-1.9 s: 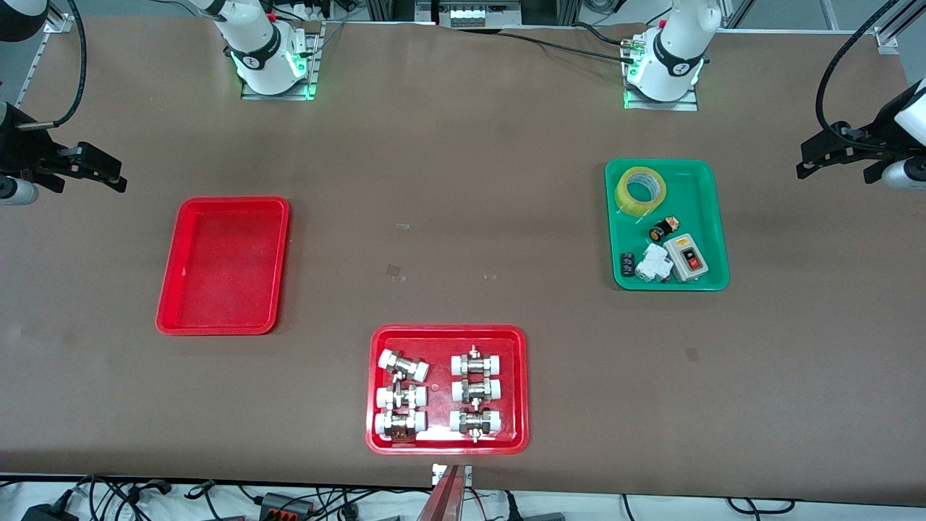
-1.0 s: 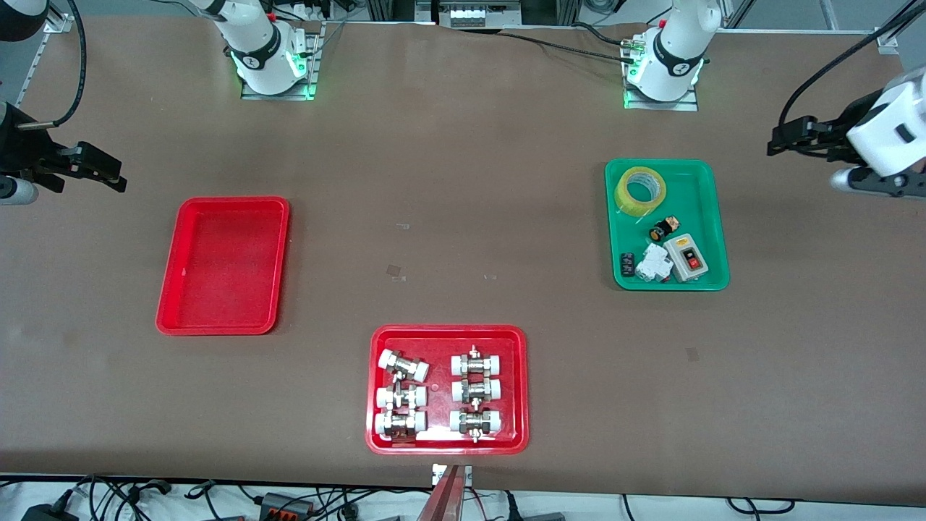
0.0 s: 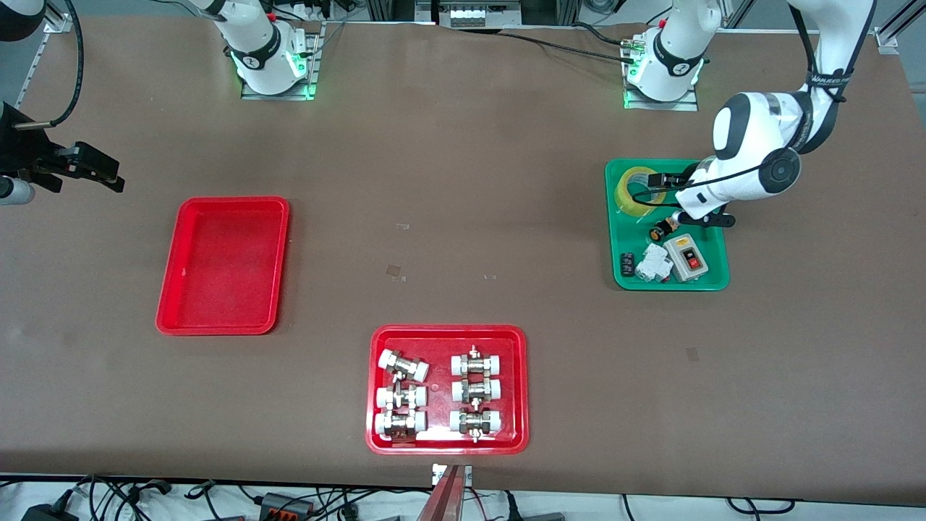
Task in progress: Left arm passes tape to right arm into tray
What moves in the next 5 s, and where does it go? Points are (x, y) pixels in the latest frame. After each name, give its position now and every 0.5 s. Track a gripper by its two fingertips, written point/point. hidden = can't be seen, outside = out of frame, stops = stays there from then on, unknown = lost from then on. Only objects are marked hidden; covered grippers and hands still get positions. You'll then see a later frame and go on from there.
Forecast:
yellow tape roll: (639, 190) (639, 190) (639, 190) (634, 189) (566, 169) (472, 139) (421, 148) (421, 155) stops
robot's left gripper: (651, 184)/(686, 186) (650, 187)/(673, 188) (654, 188)/(662, 188) (658, 190)/(666, 190) (616, 182)/(625, 183) (499, 136)/(509, 137) (441, 143)/(450, 143) (441, 148)/(450, 148) stops
robot's right gripper: (61, 187)/(119, 187) (61, 187)/(119, 187) (62, 187)/(119, 188) (61, 188)/(119, 188) (67, 188)/(124, 187) (134, 197)/(186, 191) (238, 186)/(279, 166) (326, 166)/(360, 142) (370, 158)/(408, 133) (378, 172)/(416, 151) (383, 171)/(422, 149)

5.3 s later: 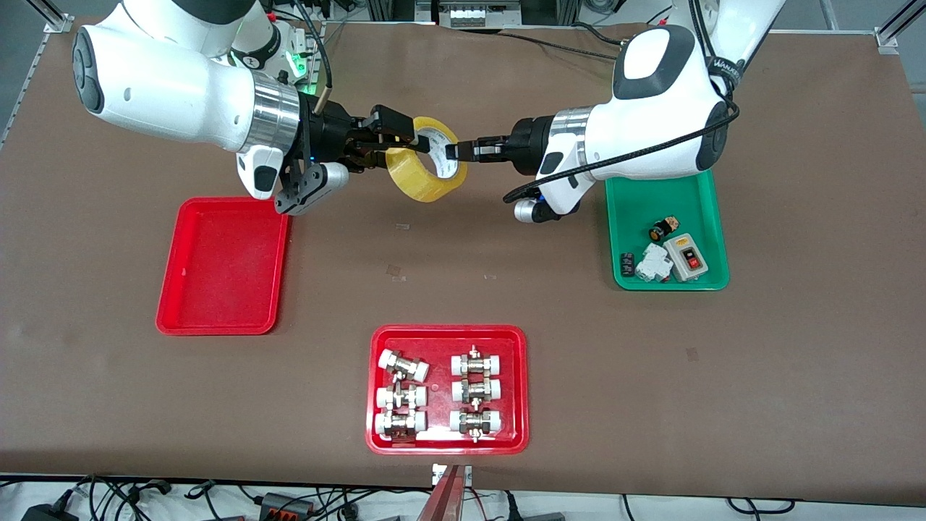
yellow tape roll: (427, 159) (428, 159) (429, 165) (386, 210) (284, 270) (232, 265) stops
robot's left gripper: (446, 153)/(454, 152) (448, 153)/(456, 152) (446, 150)/(471, 148) (521, 157)/(558, 153) (669, 169)/(705, 178) (746, 174)/(798, 196) (786, 184)/(848, 199) (788, 178)/(850, 190) stops
robot's right gripper: (399, 163)/(427, 147) (403, 163)/(425, 150) (404, 163)/(426, 150) (383, 210)/(403, 204) (247, 272)/(256, 280) (213, 264)/(219, 264) (220, 259)/(226, 258) (208, 254)/(222, 251) (158, 253)/(194, 249) (63, 224)/(120, 222) (40, 247)/(99, 249)

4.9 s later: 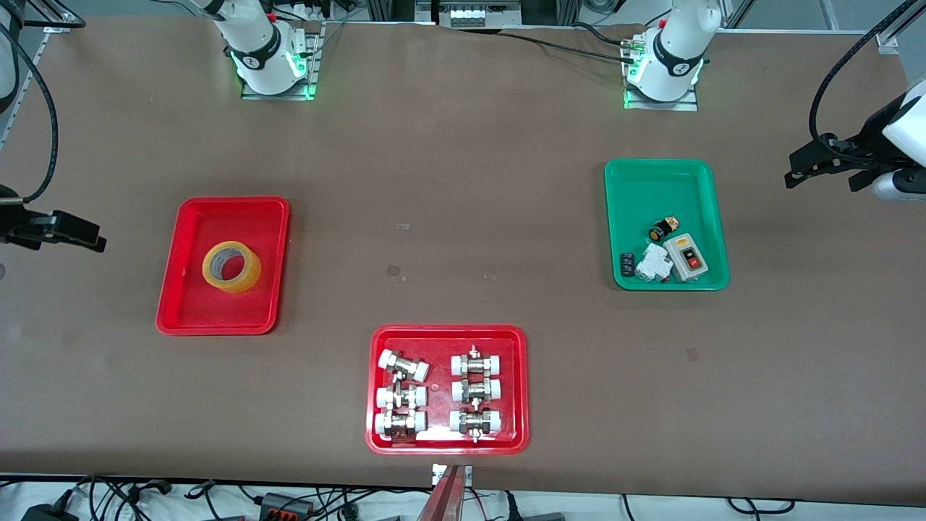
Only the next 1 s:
robot's right gripper: (42, 242)/(101, 245) (48, 243)/(106, 246) (56, 209)/(113, 212)

